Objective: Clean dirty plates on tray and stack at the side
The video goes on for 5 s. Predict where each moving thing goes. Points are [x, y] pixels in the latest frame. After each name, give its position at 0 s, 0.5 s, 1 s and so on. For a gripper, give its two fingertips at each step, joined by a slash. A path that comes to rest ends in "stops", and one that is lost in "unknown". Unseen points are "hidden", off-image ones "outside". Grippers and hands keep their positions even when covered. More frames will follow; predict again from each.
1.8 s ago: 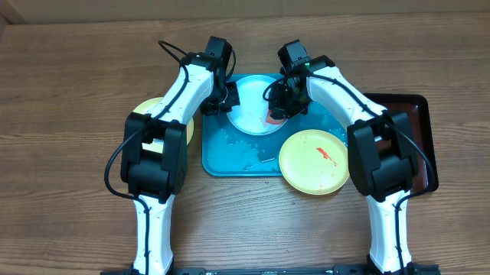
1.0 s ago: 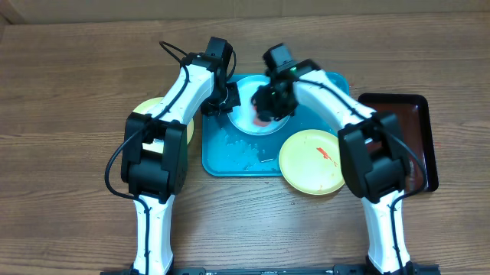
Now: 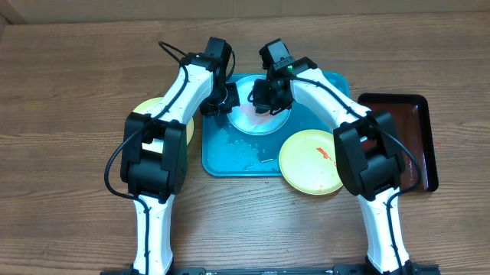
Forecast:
pink sponge: [262, 106] [268, 105] [253, 112] [261, 122] [266, 103] [253, 113] [281, 102] [278, 106] [274, 101] [269, 119] [249, 117]
robot's right gripper: [260, 108]/[260, 108] [271, 106]/[271, 106] [250, 116]/[250, 116] [266, 126]/[266, 126] [265, 102]/[265, 102] [246, 118]/[246, 118] [288, 104]/[289, 104] [277, 107]/[278, 107] [275, 108]/[275, 108] [269, 121]/[269, 121] [233, 120]/[234, 120]

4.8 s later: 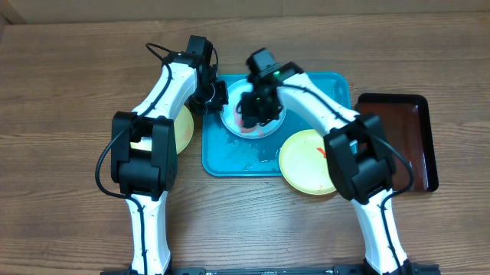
light blue plate: [253, 108] [255, 108] [257, 109] [257, 115] [253, 113] [260, 110] [262, 109] [265, 109] [261, 104] [240, 85] [228, 76]
pink sponge: [246, 121] [253, 112] [263, 108] [270, 118] [246, 116] [258, 111] [262, 109] [265, 110] [276, 106] [316, 92] [340, 84]
robot's left gripper: [222, 110]/[222, 110] [223, 111]/[223, 111] [226, 112]/[226, 112] [226, 113]/[226, 112] [221, 112]/[222, 112] [224, 112]/[228, 112] [228, 112]/[234, 110] [235, 113]/[235, 113] [232, 107]/[232, 107] [206, 81]/[206, 81] [194, 69]/[195, 69]
robot's right gripper: [245, 124]/[245, 124] [237, 107]/[237, 107] [272, 108]/[272, 108] [272, 126]/[272, 126] [241, 119]/[241, 119] [264, 111]/[264, 111] [267, 112]/[267, 112] [268, 112]/[268, 112] [274, 100]/[274, 100] [335, 82]/[335, 82] [340, 82]/[340, 82]

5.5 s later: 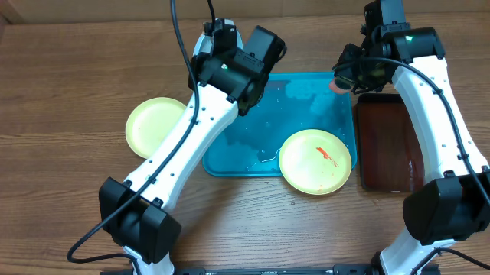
light blue plate: [218, 56] [220, 50] [221, 46] [222, 57] [224, 87] [168, 105] [154, 121] [159, 127] stops
robot's left gripper: [193, 63]/[193, 63] [199, 56]/[200, 56] [204, 51]/[204, 51] [208, 54]/[208, 54] [192, 77]/[192, 77] [114, 113]/[114, 112] [130, 139]/[130, 139] [125, 149]/[139, 139] [189, 115]/[206, 110] [268, 143]/[283, 141] [276, 156]/[284, 155]

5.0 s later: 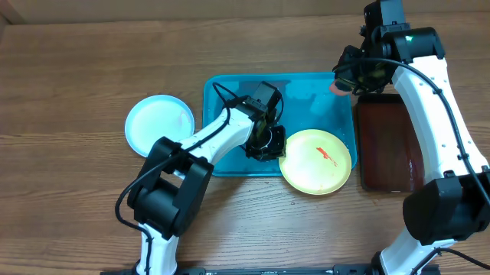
yellow plate: [315, 162] [317, 155] [292, 135] [275, 127] [270, 128] [270, 128] [271, 127] [271, 127] [270, 126] stops
pink sponge: [340, 86] [341, 88] [341, 88] [341, 87] [340, 87] [336, 89] [318, 104] [300, 119] [286, 130] [279, 133] [275, 131]
robot's left gripper: [276, 156]/[284, 155] [282, 156]/[282, 156] [264, 120]/[264, 120] [238, 105]/[246, 110] [220, 130]/[236, 130] [232, 133]/[248, 129] [242, 135]/[242, 135] [239, 130]/[239, 130] stops
robot's right gripper: [340, 84]/[340, 84] [340, 87]/[341, 87] [341, 87]/[341, 87] [340, 86]/[341, 86] [340, 86]/[340, 86] [340, 83]/[340, 83] [336, 82]/[336, 82] [294, 111]/[294, 111] [287, 134]/[287, 134] [272, 134]/[272, 134] [288, 127]/[288, 127]

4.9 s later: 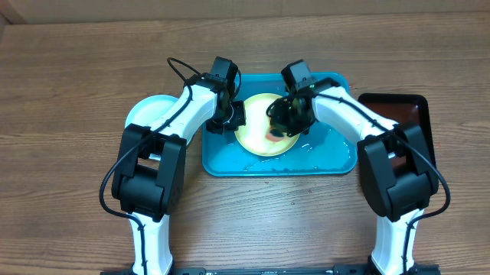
pink sponge: [276, 131] [272, 128] [270, 133] [277, 134] [276, 121] [261, 141] [278, 133] [282, 125] [283, 130] [272, 127] [264, 119]
robot's right gripper: [277, 132]/[278, 132] [286, 125]/[286, 125] [261, 147]/[261, 147] [292, 135]/[292, 135] [272, 123]/[272, 123] [262, 146]/[262, 146] [281, 135]/[281, 135] [284, 123]/[284, 123] [294, 128]/[294, 128] [268, 134]/[268, 134] [263, 119]/[263, 119]

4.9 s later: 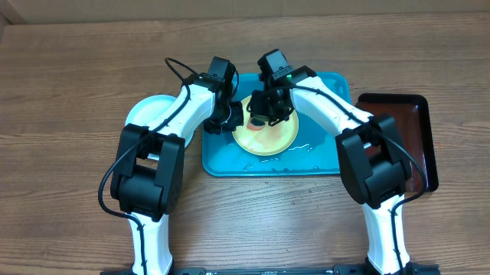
yellow plate: [265, 125] [267, 126] [269, 127] [269, 127] [269, 127] [267, 126] [252, 106] [245, 89] [241, 77] [236, 67] [239, 68]
pink sponge: [256, 121] [283, 122] [275, 133] [260, 128] [273, 121] [318, 93] [357, 75] [368, 76] stops
robot's left gripper: [234, 129]/[234, 129] [236, 129]/[236, 129] [236, 129]/[236, 129] [236, 129]/[236, 129] [236, 129]/[236, 129] [237, 125]/[237, 125] [218, 97]/[218, 97] [217, 84]/[217, 84] [215, 69]/[215, 69] [218, 67]/[219, 67] [217, 65]/[217, 65]
robot's right gripper: [256, 121]/[256, 121] [292, 125]/[292, 125] [279, 138]/[279, 138] [252, 128]/[252, 128] [277, 123]/[277, 123] [309, 93]/[309, 93] [365, 84]/[365, 84] stops

